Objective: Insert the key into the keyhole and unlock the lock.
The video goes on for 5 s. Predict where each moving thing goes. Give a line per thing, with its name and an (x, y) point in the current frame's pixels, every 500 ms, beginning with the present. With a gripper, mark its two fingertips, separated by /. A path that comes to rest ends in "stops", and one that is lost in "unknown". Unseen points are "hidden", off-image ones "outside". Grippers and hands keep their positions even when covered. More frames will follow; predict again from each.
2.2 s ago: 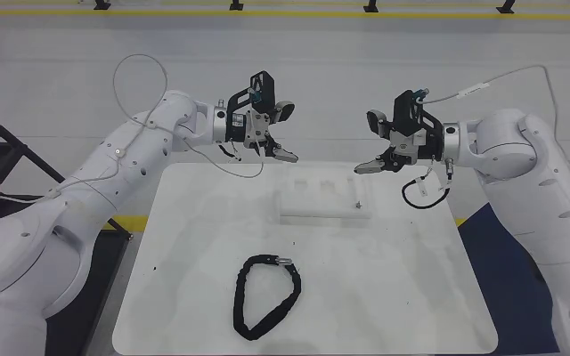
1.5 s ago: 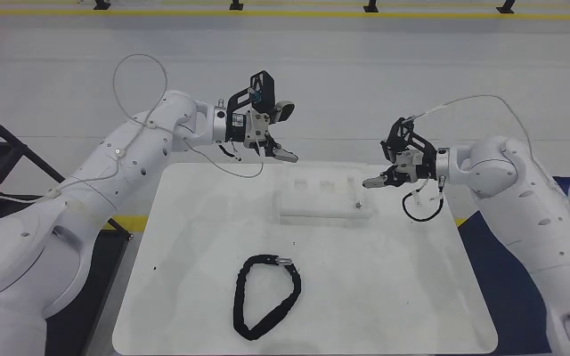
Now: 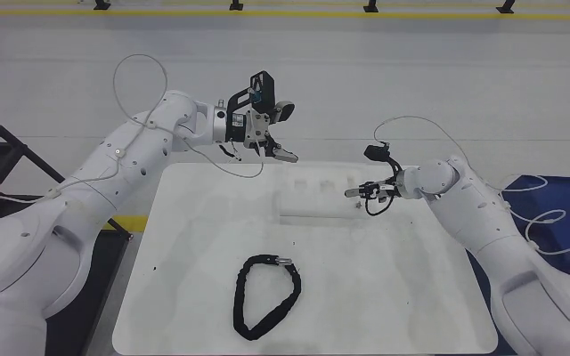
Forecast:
small silver key: (359, 206) (359, 206) (359, 206) (359, 206) (357, 202) (354, 195) (349, 188) (344, 191) (349, 184) stops
robot's left gripper: (292, 107)/(297, 161) (292, 107)/(297, 161) (292, 107)/(297, 161) (292, 107)/(297, 161) (292, 107)/(297, 161) (292, 107)/(297, 161) (292, 107)/(297, 161) (292, 107)/(297, 161) (292, 107)/(297, 161) (287, 99)/(295, 156) (277, 159)/(276, 211)
robot's right gripper: (344, 195)/(375, 195) (334, 205)/(372, 203) (341, 207)/(365, 205) (351, 207)/(361, 207) (356, 208)/(357, 208) (357, 199)/(358, 199) (344, 191)/(345, 191) (341, 193)/(342, 193) (353, 184)/(353, 184) stops

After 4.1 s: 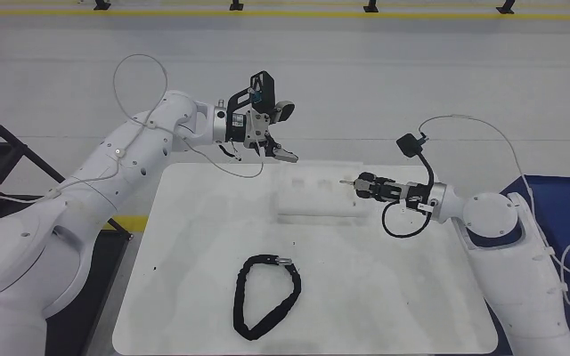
small silver key: (350, 182) (350, 182) (350, 182) (350, 182) (350, 182) (350, 182) (350, 182) (350, 182) (350, 182) (350, 199) (351, 215)
black sleeved chain lock: (266, 295) (266, 295) (266, 295) (266, 295) (266, 295) (266, 295) (266, 295) (266, 295) (269, 284) (287, 258) (305, 236)
robot's left gripper: (292, 107)/(297, 161) (282, 110)/(288, 165) (280, 173)/(276, 224) (282, 213)/(273, 261) (282, 212)/(274, 261) (278, 236)/(267, 285) (284, 240)/(272, 288) (284, 257)/(281, 271) (290, 246)/(289, 248) (301, 224)/(301, 226) (317, 214)/(316, 216)
robot's right gripper: (353, 184)/(353, 184) (353, 184)/(353, 184) (353, 184)/(353, 184) (353, 184)/(353, 184) (353, 184)/(353, 184) (353, 184)/(353, 184) (353, 184)/(353, 184) (353, 184)/(353, 184) (353, 184)/(353, 184) (348, 204)/(348, 204) (356, 215)/(357, 214)

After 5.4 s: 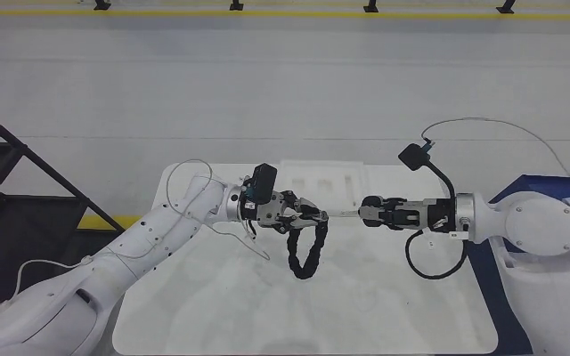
small silver key: (353, 214) (349, 225) (349, 226) (350, 228) (350, 229) (350, 229) (349, 229) (349, 229) (349, 231) (348, 234) (348, 240)
black sleeved chain lock: (307, 242) (311, 233) (315, 238) (318, 243) (322, 247) stops
robot's left gripper: (320, 215)/(320, 217) (322, 212)/(322, 214) (331, 223)/(331, 225) (332, 225)/(332, 228) (332, 226)/(331, 228) (333, 228)/(333, 230) (334, 228)/(333, 231) (333, 228)/(333, 230) (333, 228)/(333, 230) (333, 228)/(333, 230) (332, 233)/(331, 235)
robot's right gripper: (357, 213)/(357, 212) (352, 225)/(353, 225) (354, 228)/(355, 227) (350, 225)/(351, 225) (348, 230)/(349, 229) (347, 231)/(348, 230) (347, 230)/(348, 229) (347, 230)/(348, 230) (347, 232)/(348, 231) (347, 233)/(348, 233) (349, 243)/(350, 242)

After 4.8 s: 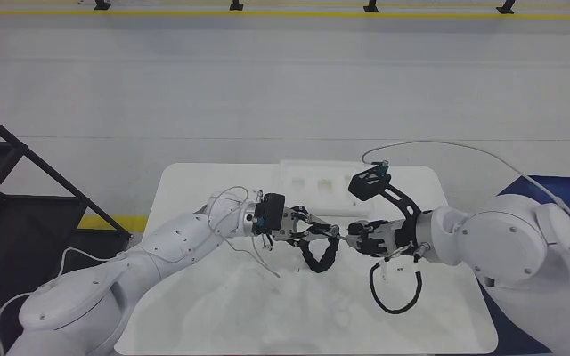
small silver key: (347, 239) (349, 242) (349, 244) (349, 243) (348, 240) (346, 239) (345, 231) (346, 212) (346, 202) (347, 200) (350, 199)
black sleeved chain lock: (320, 248) (320, 252) (322, 254) (322, 253) (322, 252) (322, 252) (321, 248) (319, 239) (316, 233) (318, 231) (321, 230)
robot's left gripper: (330, 229)/(330, 231) (334, 236)/(333, 238) (335, 239)/(334, 241) (335, 238)/(334, 240) (336, 237)/(336, 239) (337, 236)/(336, 238) (337, 234)/(336, 236) (334, 218)/(333, 220) (327, 209)/(327, 211) (333, 202)/(333, 203) (342, 204)/(342, 206)
robot's right gripper: (346, 241)/(347, 240) (348, 245)/(349, 244) (348, 246)/(349, 245) (347, 245)/(348, 244) (345, 244)/(346, 244) (342, 243)/(343, 242) (332, 243)/(347, 233) (332, 230)/(366, 194) (343, 240)/(373, 194) (349, 246)/(371, 189) (344, 255)/(363, 192)

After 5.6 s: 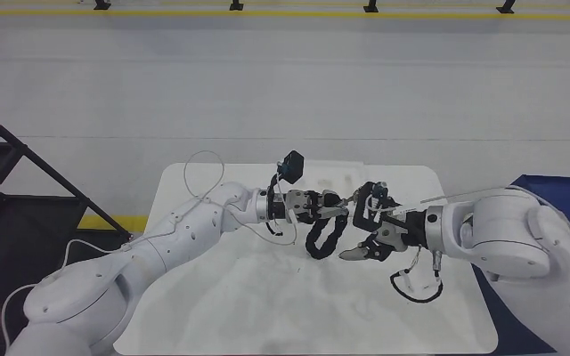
small silver key: (354, 198) (351, 206) (346, 213) (349, 216) (352, 218) (353, 217) (354, 216) (354, 218) (354, 218) (352, 219) (345, 223)
black sleeved chain lock: (326, 228) (325, 231) (322, 236) (324, 237) (326, 238) (326, 239) (325, 239) (325, 239) (325, 239) (332, 255) (334, 267)
robot's left gripper: (343, 205)/(343, 206) (339, 211)/(339, 213) (339, 216)/(339, 217) (340, 218)/(340, 220) (343, 219)/(343, 220) (342, 221)/(342, 222) (342, 221)/(342, 223) (342, 222)/(342, 224) (342, 222)/(342, 224) (342, 222)/(342, 224) (331, 223)/(331, 225)
robot's right gripper: (341, 263)/(356, 198) (353, 248)/(367, 183) (355, 217)/(358, 203) (349, 220)/(353, 208) (348, 221)/(352, 210) (349, 210)/(350, 209) (351, 239)/(356, 206) (352, 233)/(359, 202) (352, 222)/(352, 221) (349, 221)/(349, 221) (350, 230)/(362, 197)

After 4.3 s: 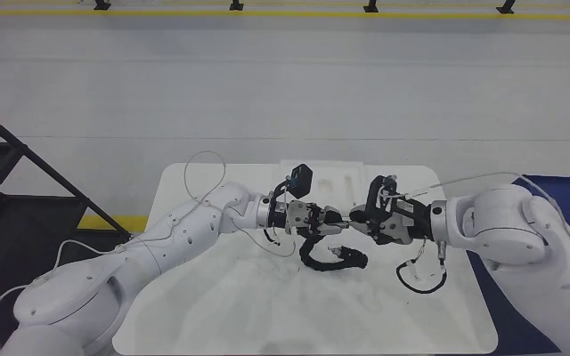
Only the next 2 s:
small silver key: (353, 219) (350, 219) (337, 229) (334, 238) (331, 247)
black sleeved chain lock: (329, 248) (337, 265) (330, 269) stops
robot's left gripper: (343, 222)/(343, 224) (337, 222)/(337, 224) (321, 228)/(321, 230) (314, 240)/(315, 243) (311, 181)/(319, 220)
robot's right gripper: (348, 225)/(349, 224) (348, 221)/(352, 211) (355, 236)/(372, 189) (355, 233)/(370, 189) (357, 215)/(368, 172)

